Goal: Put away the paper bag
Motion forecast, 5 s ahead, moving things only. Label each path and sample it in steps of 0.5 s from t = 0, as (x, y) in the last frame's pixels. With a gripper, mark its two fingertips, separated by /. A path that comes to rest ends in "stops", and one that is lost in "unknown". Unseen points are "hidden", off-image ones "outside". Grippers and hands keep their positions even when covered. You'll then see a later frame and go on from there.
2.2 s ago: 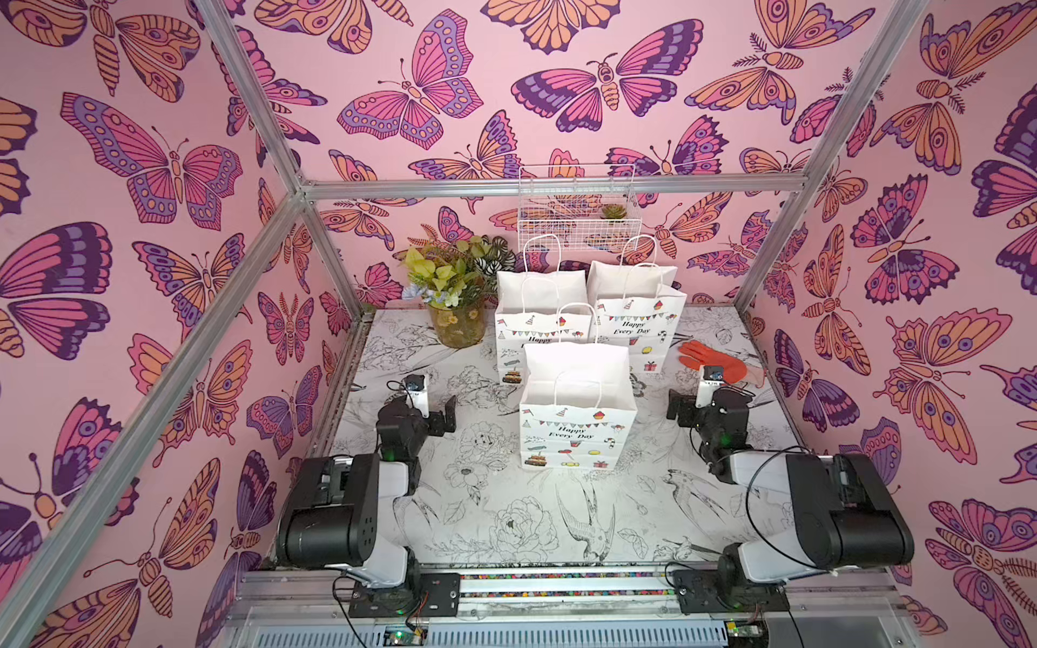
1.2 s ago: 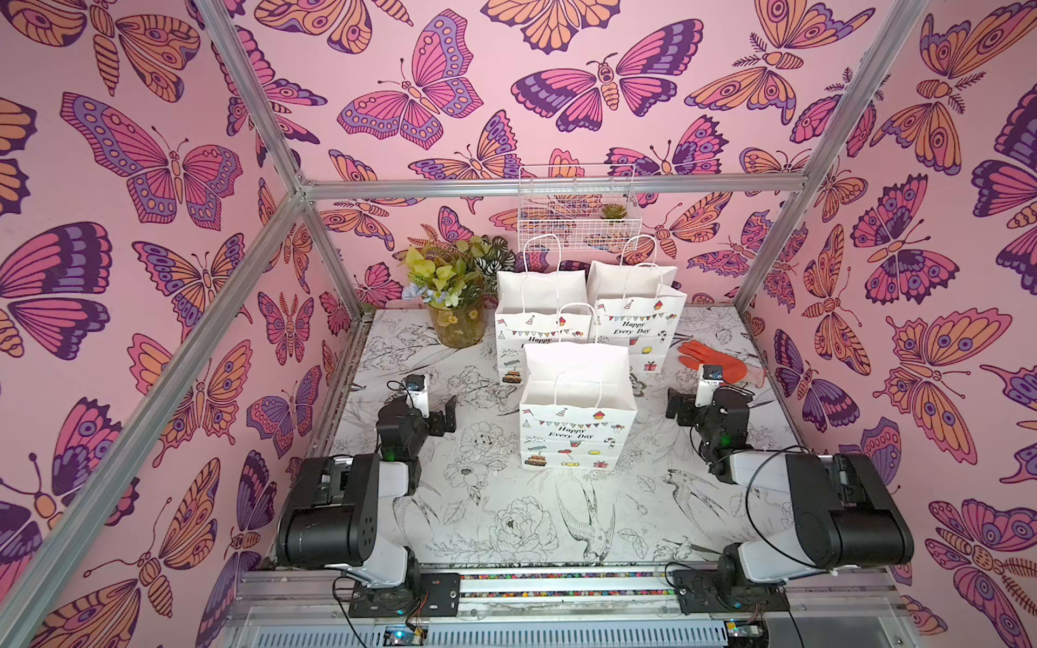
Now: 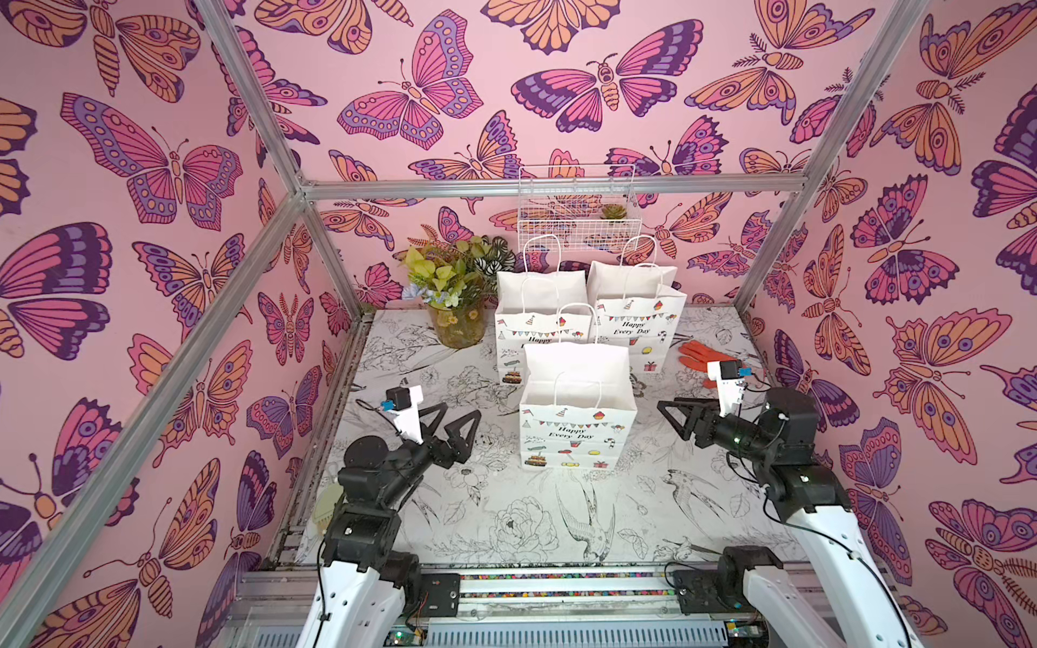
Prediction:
white Happy Every Day paper bag: (577, 402) (577, 402) (577, 401) (575, 399) (572, 395) (573, 391) (573, 387) (572, 368) (571, 339) (579, 348) (589, 357)
robot's left gripper: (445, 405)/(477, 411) (504, 419)/(534, 441) (502, 409)/(539, 433) (512, 405)/(548, 429) (521, 401)/(556, 425) (523, 401)/(558, 425) (494, 374)/(534, 398) (444, 373)/(487, 396) (439, 397)/(483, 425) (440, 397)/(484, 427) (466, 387)/(500, 416)
robot's right gripper: (659, 405)/(674, 402) (629, 443)/(640, 431) (623, 426)/(641, 415) (608, 418)/(624, 405) (601, 416)/(615, 402) (602, 413)/(608, 407) (616, 395)/(616, 394) (633, 380)/(634, 380) (656, 324)/(656, 324) (665, 336)/(665, 335) (669, 368)/(668, 368)

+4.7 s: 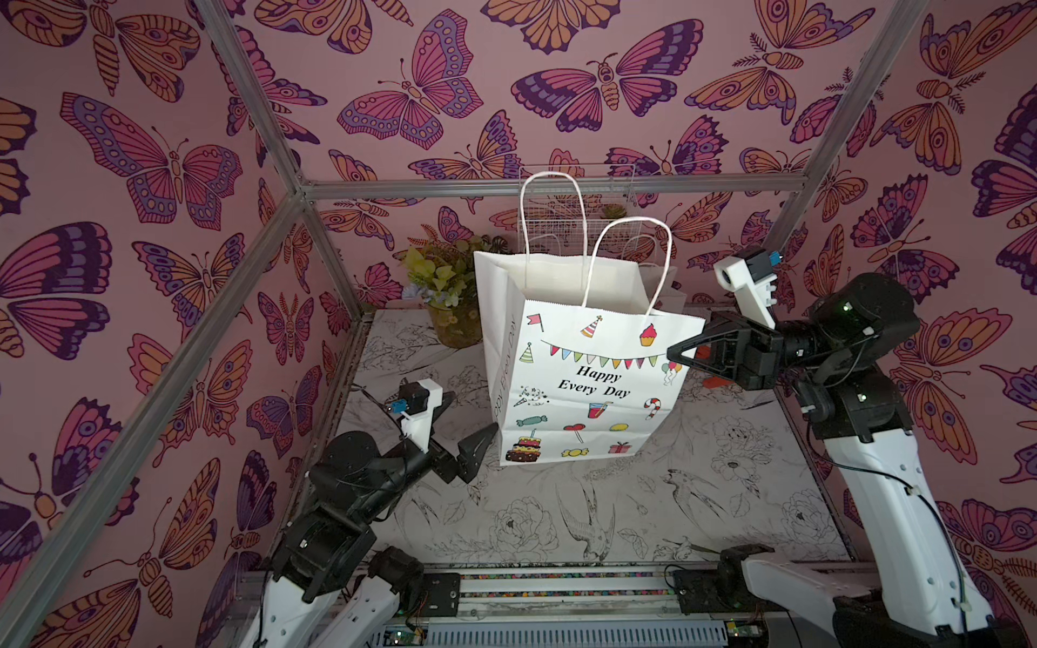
white Happy Every Day paper bag: (583, 355) (589, 365) (578, 394) (569, 403) (564, 406) (561, 397) (554, 405) (556, 410) (559, 411) (564, 418) (558, 377)
robot's left gripper: (455, 395)/(496, 424) (479, 380)/(506, 409) (500, 384)/(514, 417) (496, 377)/(504, 418) (512, 375)/(517, 410) (523, 379)/(529, 407) (526, 384)/(531, 408) (528, 387)/(532, 413) (535, 395)/(537, 409) (538, 399)/(539, 401) (530, 344)/(530, 345)
robot's right gripper: (666, 354)/(666, 354) (670, 376)/(669, 375) (662, 379)/(662, 379) (642, 376)/(642, 375) (627, 380)/(627, 380) (616, 377)/(617, 377) (609, 385)/(609, 384) (614, 387)/(614, 387) (612, 388)/(612, 387) (612, 391)/(615, 384) (656, 417)/(683, 385)

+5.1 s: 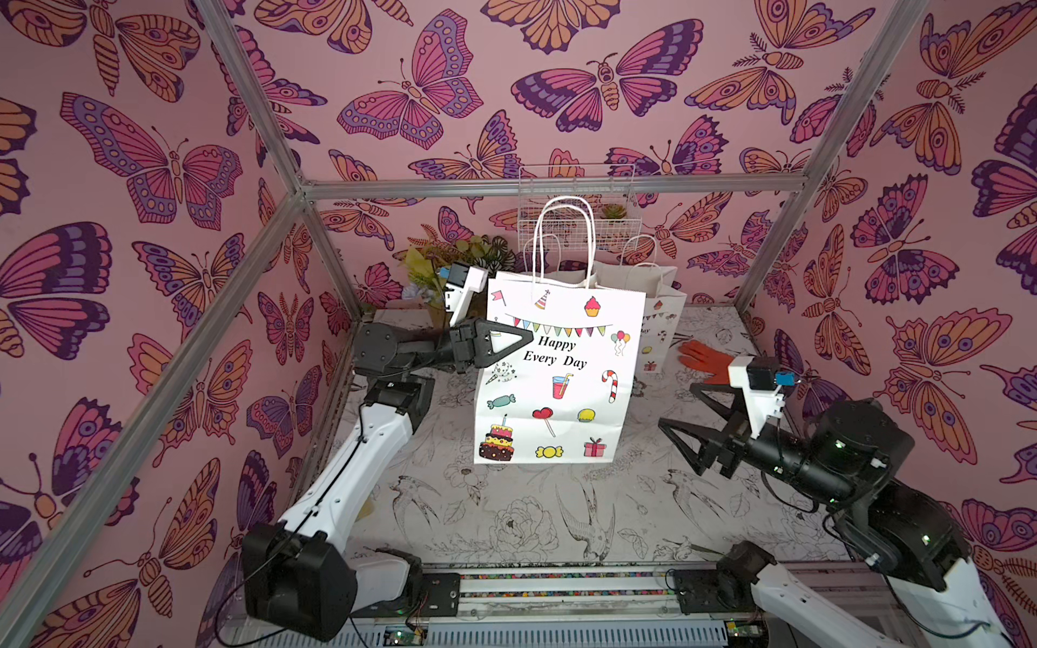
white Happy Every Day paper bag: (556, 366) (556, 348) (557, 376) (552, 402) (544, 411) (543, 412) (543, 412) (547, 406) (552, 410) (573, 414) (578, 417)
robot's left gripper: (532, 337)/(532, 337) (534, 314)/(532, 314) (543, 322)/(540, 322) (542, 337)/(538, 337) (531, 341)/(531, 341) (524, 338)/(524, 338) (522, 339)/(522, 339) (521, 344)/(520, 345) (518, 351)/(513, 363) (502, 336)/(508, 365) (497, 368)/(509, 401)
robot's right gripper: (658, 421)/(687, 390) (606, 416)/(624, 397) (593, 401)/(599, 383) (610, 406)/(609, 383) (625, 422)/(615, 392) (636, 440)/(613, 396) (600, 409)/(594, 384) (582, 384)/(582, 379) (580, 384)/(580, 383) (598, 368)/(597, 368) (605, 369)/(605, 369)

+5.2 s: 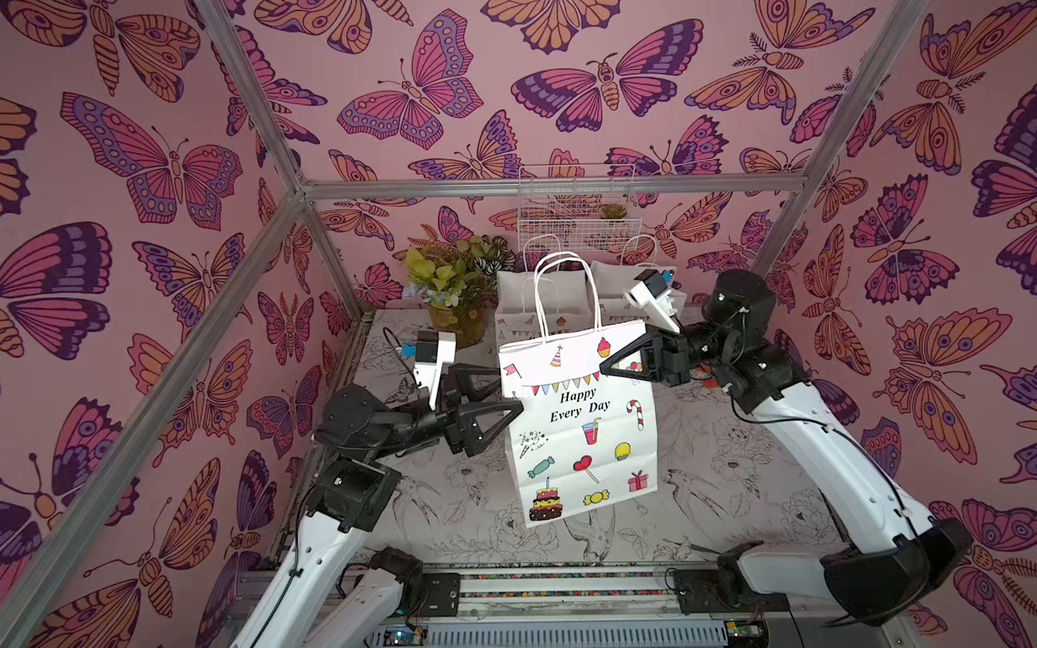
white Happy Every Day paper bag: (578, 418) (567, 434) (570, 435) (573, 436) (575, 440) (575, 445) (577, 442) (581, 441) (583, 434) stops
robot's left gripper: (511, 374)/(521, 405) (525, 391)/(528, 402) (529, 397)/(530, 398) (529, 394)/(529, 395) (526, 389)/(528, 397) (528, 395)/(528, 406) (530, 402)/(530, 403) (528, 398)/(528, 401) (537, 406)/(533, 431) (537, 410)/(537, 411) (535, 406)/(535, 407)
robot's right gripper: (600, 369)/(599, 369) (588, 388)/(587, 387) (595, 397)/(594, 397) (596, 386)/(586, 372) (592, 371)/(592, 371) (597, 372)/(597, 371) (613, 404)/(604, 384) (611, 402)/(611, 401) (616, 383)/(615, 383) (622, 385)/(619, 379) (623, 409)/(618, 398)

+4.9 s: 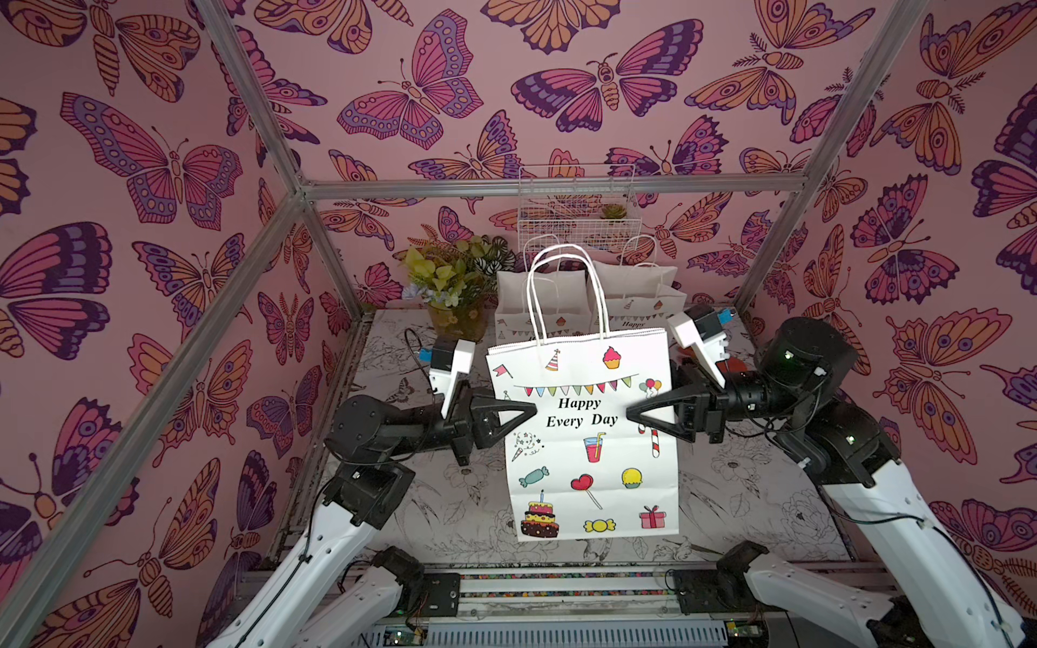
white Happy Every Day paper bag: (587, 431) (590, 411) (588, 402) (584, 386) (573, 392) (562, 405) (569, 408) (567, 403) (568, 412) stops
robot's left gripper: (535, 406)/(535, 407) (533, 392)/(533, 425) (499, 400)/(513, 448) (514, 408)/(526, 448) (518, 393)/(525, 427) (522, 393)/(526, 410) (526, 389)/(530, 399) (529, 391)/(529, 392) (530, 395)/(530, 396) (529, 394)/(531, 399) (532, 395)/(536, 417)
robot's right gripper: (626, 413)/(617, 394) (625, 390)/(624, 390) (620, 370)/(620, 370) (625, 365)/(625, 365) (606, 352)/(606, 351) (589, 373)/(589, 373) (600, 380)/(600, 380) (602, 379)/(599, 370) (603, 413)/(599, 396) (595, 408)/(595, 408) (599, 404)/(599, 403)

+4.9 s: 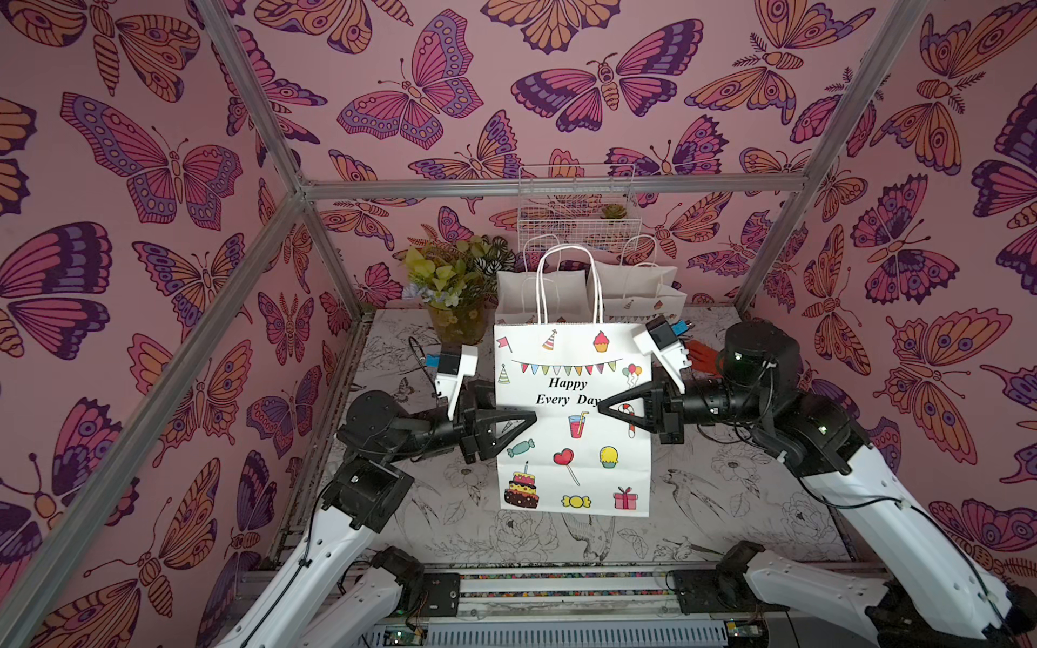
white Happy Every Day paper bag: (572, 418) (581, 411) (584, 410) (586, 410) (587, 410) (588, 407) (587, 400) (586, 393) (584, 393) (583, 405) (580, 411)
robot's left gripper: (530, 394)/(535, 416) (535, 402)/(537, 417) (538, 405)/(538, 406) (538, 405)/(538, 406) (537, 394)/(537, 419) (545, 403)/(542, 434) (547, 423)/(546, 427) (546, 422)/(546, 422) (542, 416)/(541, 426) (522, 392)/(524, 404) (523, 390)/(523, 391)
robot's right gripper: (597, 406)/(597, 406) (608, 398)/(608, 398) (616, 408)/(613, 394) (621, 417)/(617, 405) (619, 410)/(619, 409) (620, 408)/(620, 407) (622, 402)/(621, 401) (636, 433)/(629, 409) (629, 423)/(628, 423) (628, 435)/(627, 434) (624, 441)/(624, 441)

